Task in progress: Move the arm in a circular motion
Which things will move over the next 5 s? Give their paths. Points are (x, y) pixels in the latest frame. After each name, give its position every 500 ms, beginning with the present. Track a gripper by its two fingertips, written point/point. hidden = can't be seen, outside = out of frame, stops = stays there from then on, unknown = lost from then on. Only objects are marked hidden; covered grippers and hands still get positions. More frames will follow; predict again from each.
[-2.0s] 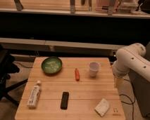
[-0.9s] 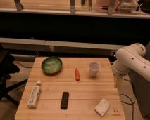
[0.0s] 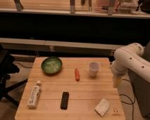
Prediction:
robot's right gripper: (115, 87)/(111, 70) (110, 86)/(105, 69) (105, 86)/(101, 69) (105, 86)/(100, 69) (103, 86)/(99, 69) (104, 86)/(99, 69) (105, 85)/(100, 69) (104, 85)/(100, 69) (107, 85)/(103, 68) stops

